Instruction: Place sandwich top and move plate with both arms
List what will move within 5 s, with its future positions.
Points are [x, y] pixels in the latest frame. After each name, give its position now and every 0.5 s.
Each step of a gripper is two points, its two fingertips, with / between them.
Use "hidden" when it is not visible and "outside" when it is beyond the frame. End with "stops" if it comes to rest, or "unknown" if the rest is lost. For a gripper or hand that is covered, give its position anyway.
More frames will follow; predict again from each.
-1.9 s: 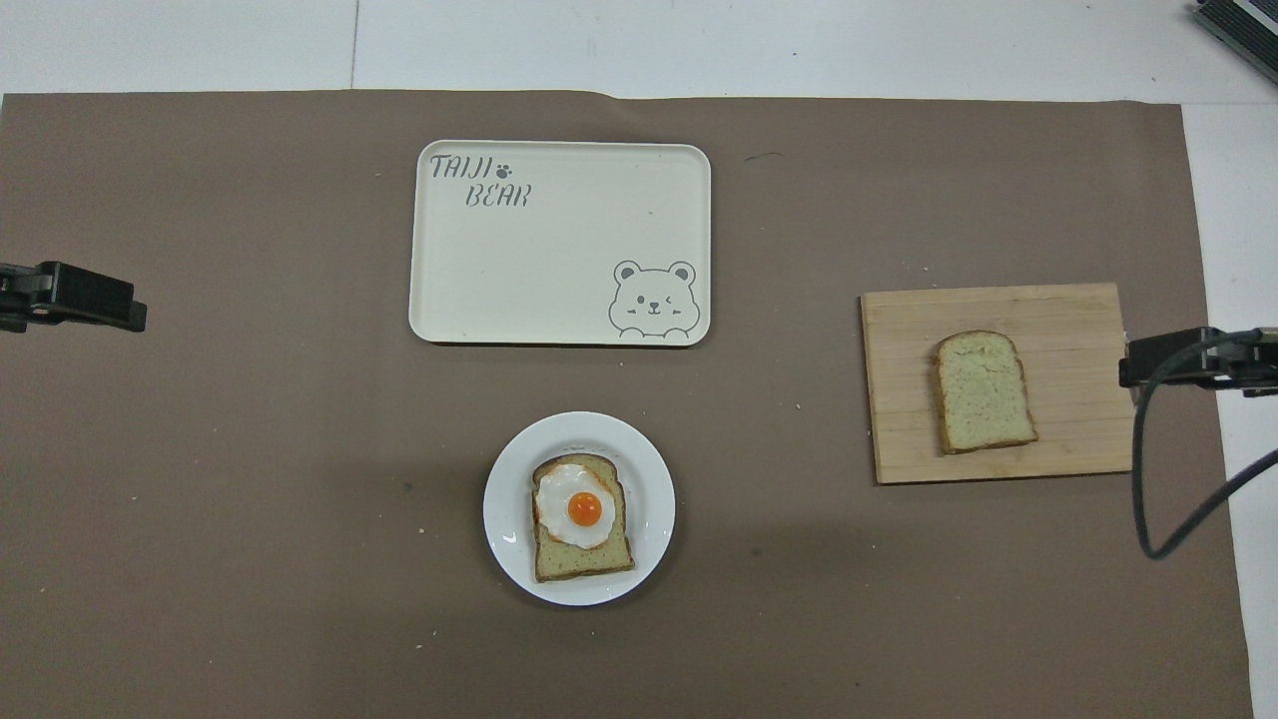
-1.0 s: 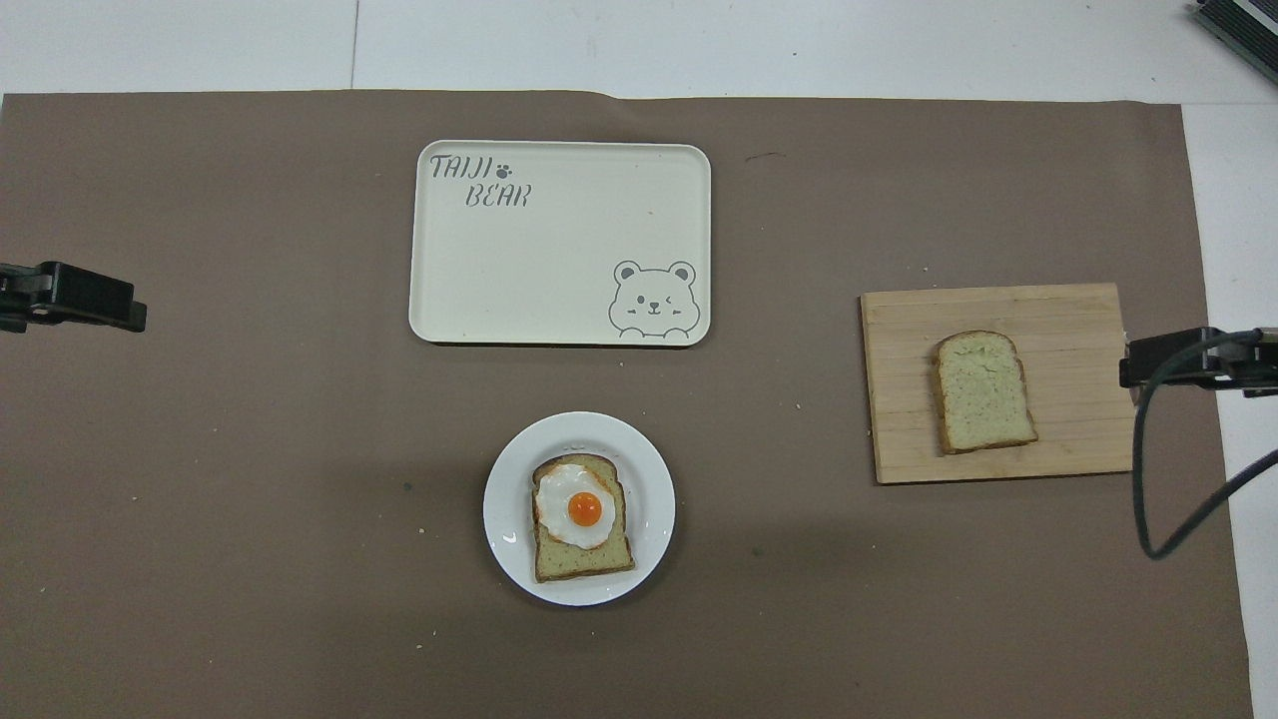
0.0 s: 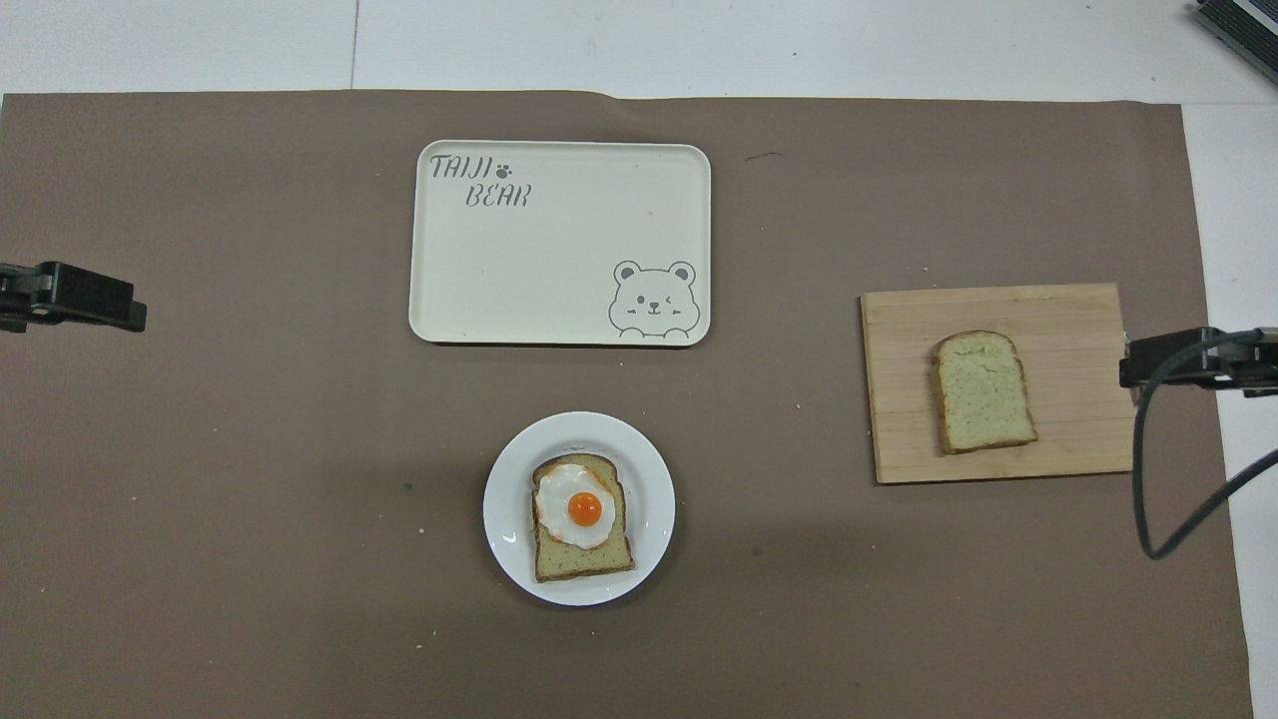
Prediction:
robot's right gripper: [1246, 382]/[1130, 373] [1246, 382]/[1130, 373] [1246, 382]/[1130, 373] [1246, 383]/[1130, 373] [1246, 383]/[1130, 373] [1246, 383]/[1130, 373] [1241, 375]/[1128, 374] [1180, 337]/[1083, 350] [1120, 304]/[1039, 319] [1061, 316]/[996, 328] [1037, 339]/[976, 352]

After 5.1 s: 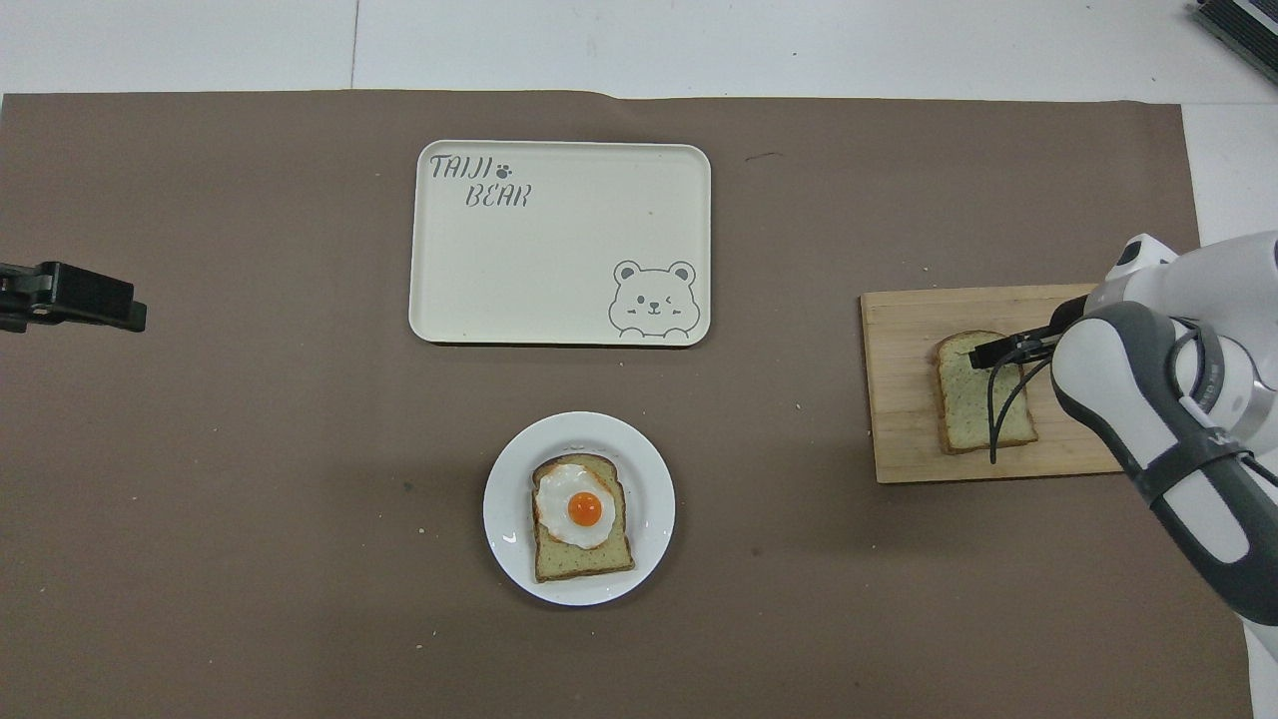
plain bread slice: [984, 391] [984, 391] [983, 389] [982, 389] [979, 379] [975, 372] [921, 379] [832, 397] [740, 421] [656, 456] [604, 484]
robot's right gripper: [1035, 346]/[974, 358] [1025, 361]/[975, 372] [1003, 364]/[993, 366] [1001, 364]/[995, 365] [1002, 353]/[995, 354] [1009, 347]/[1002, 348] [963, 351]/[956, 352] [863, 369]/[856, 369] [776, 396]/[768, 395] [697, 427]/[688, 426] [641, 456]/[633, 456]

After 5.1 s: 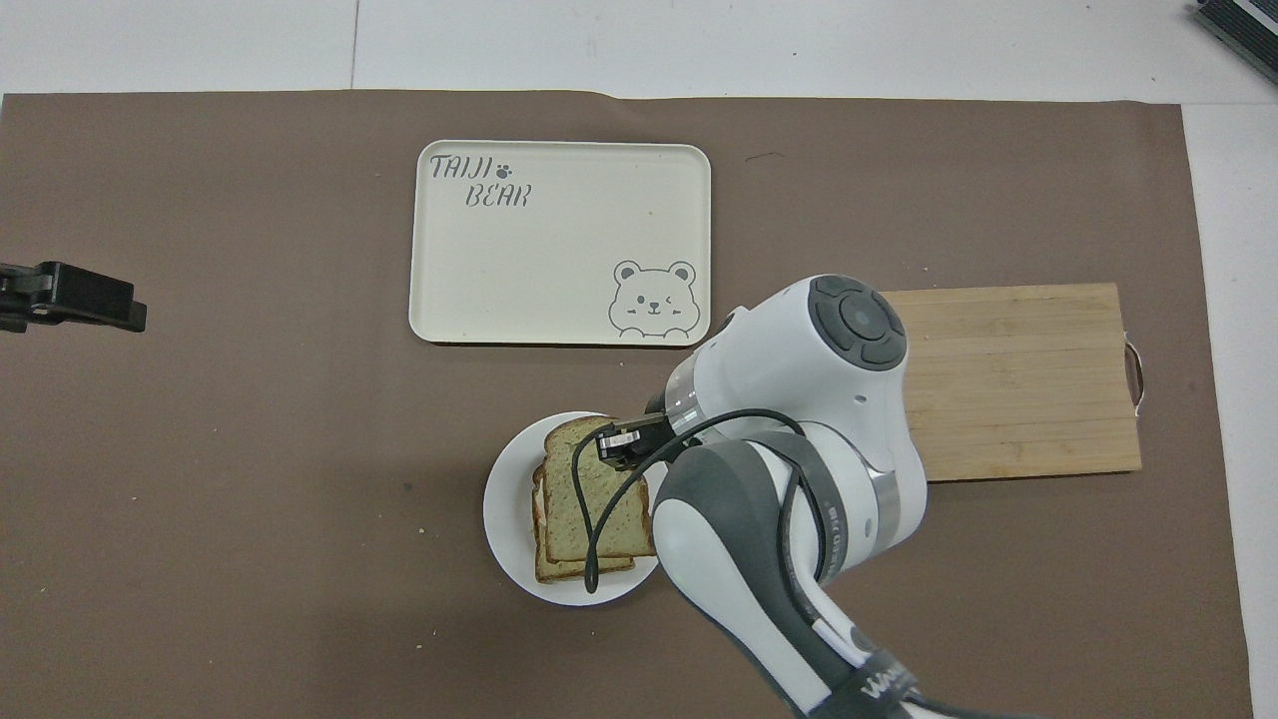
plain bread slice: [595, 489] [565, 503] [573, 507] stops
robot's left gripper: [132, 317]/[21, 320] [132, 317]/[21, 320] [132, 317]/[21, 320] [132, 317]/[21, 320] [132, 317]/[21, 320] [130, 317]/[19, 320] [128, 317]/[16, 320] [148, 310]/[35, 313] [197, 305]/[94, 307] [295, 341]/[204, 340] [403, 400]/[321, 391]
robot's right gripper: [630, 459]/[621, 460] [592, 474]/[584, 474] [604, 479]/[596, 479] [616, 473]/[595, 475] [657, 437]/[588, 439] [746, 366]/[674, 374] [816, 331]/[742, 333] [851, 311]/[774, 315] [939, 313]/[850, 318] [1025, 340]/[928, 340] [1057, 351]/[957, 350]

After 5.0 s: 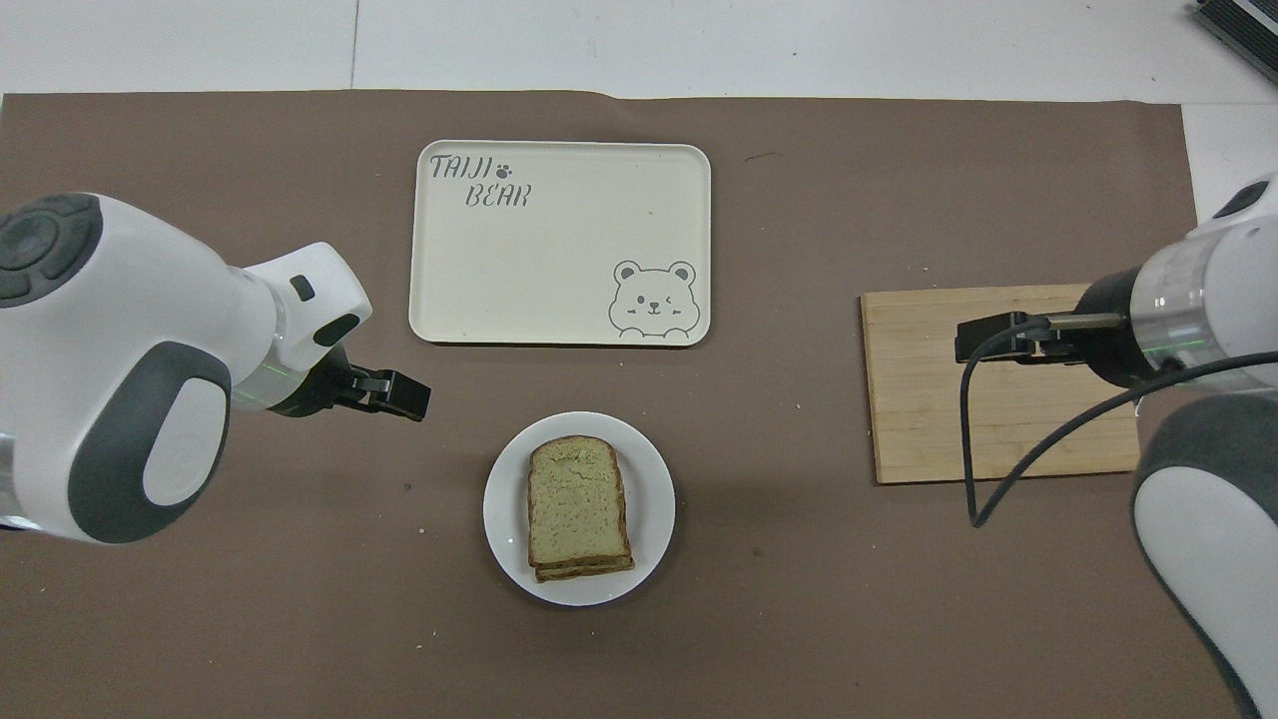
plain bread slice: [577, 503] [577, 503] [577, 503] [577, 503] [577, 503] [577, 503] [577, 503] [578, 503] [581, 501] [574, 492] [565, 468]
round white plate: [579, 507] [579, 507] [579, 507] [579, 507] [579, 507] [579, 507] [580, 507] [581, 507] [581, 507] [572, 501] [564, 475]
bread slice with fried egg: [581, 517] [581, 517] [581, 517] [581, 517] [581, 517] [581, 517] [582, 517] [583, 517] [583, 517] [576, 510] [567, 486]
robot's left gripper: [412, 405]/[330, 395] [460, 442]/[389, 432] [496, 475]/[438, 469] [515, 490]/[464, 489] [517, 503]/[469, 501] [517, 509]/[487, 509] [518, 513]/[495, 514] [519, 519]/[503, 520] [512, 520]/[508, 521] [501, 515]/[499, 515] [491, 488]/[490, 488]
robot's right gripper: [1061, 351]/[961, 349] [1142, 360]/[1032, 355] [1228, 381]/[1110, 382] outside/[1166, 386] outside/[1172, 389] outside/[1171, 366] [1276, 355]/[1156, 356] outside/[1165, 350] stops

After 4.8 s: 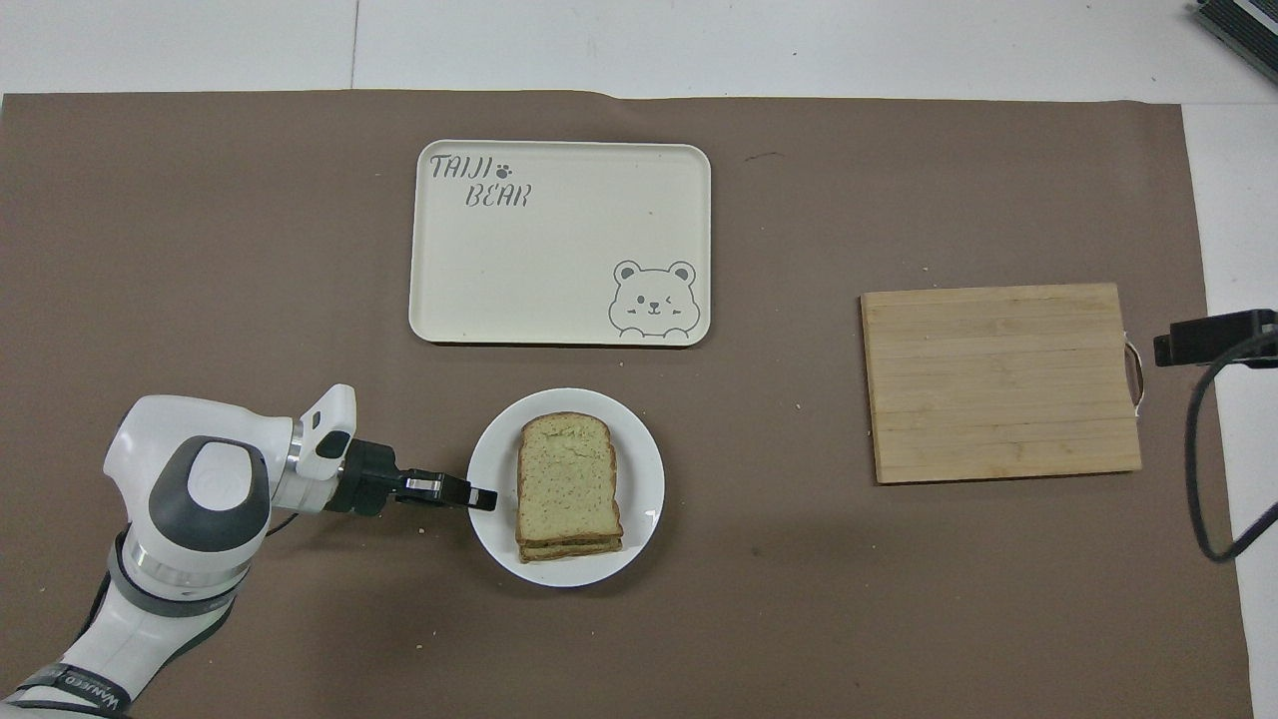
plain bread slice: [567, 479] [561, 446] [535, 382] [522, 319] [519, 268] [534, 251] [554, 253] [562, 245] stops
round white plate: [565, 487] [561, 452] [535, 390] [524, 327] [522, 278] [537, 261] [556, 263] [563, 255] stops
bread slice with fried egg: [569, 497] [563, 464] [540, 402] [526, 339] [524, 288] [539, 271] [558, 273] [566, 263] stops
robot's left gripper: [494, 498]/[492, 498] [486, 466]/[484, 466] [457, 409]/[456, 410] [443, 344]/[442, 344] [447, 290]/[446, 291] [464, 276]/[463, 277] [485, 279]/[484, 280] [495, 268]/[493, 269] [497, 260]/[487, 269] [477, 231]/[448, 248] [423, 194]/[376, 198]

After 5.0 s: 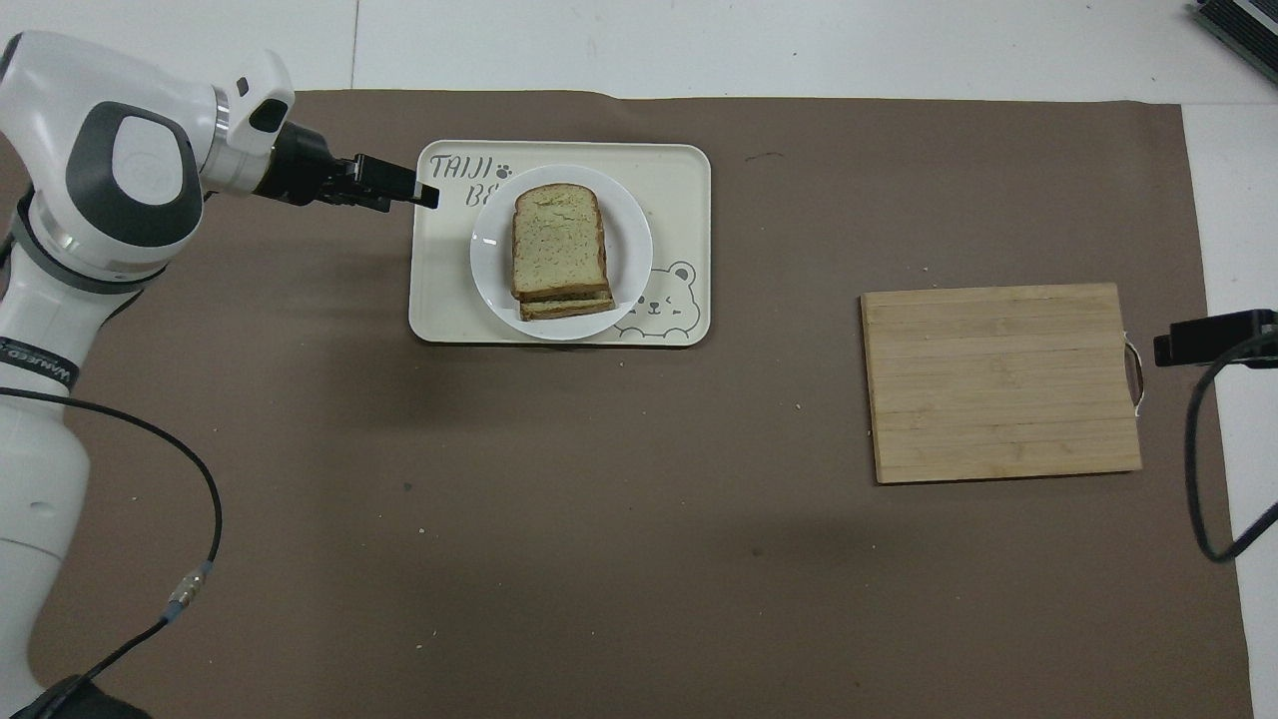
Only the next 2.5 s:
robot's left gripper: [429, 196]/[385, 201] [314, 172]/[242, 159] [193, 182]/[94, 167] [147, 293]/[39, 290] [156, 334]/[50, 335] [129, 361]/[15, 361]

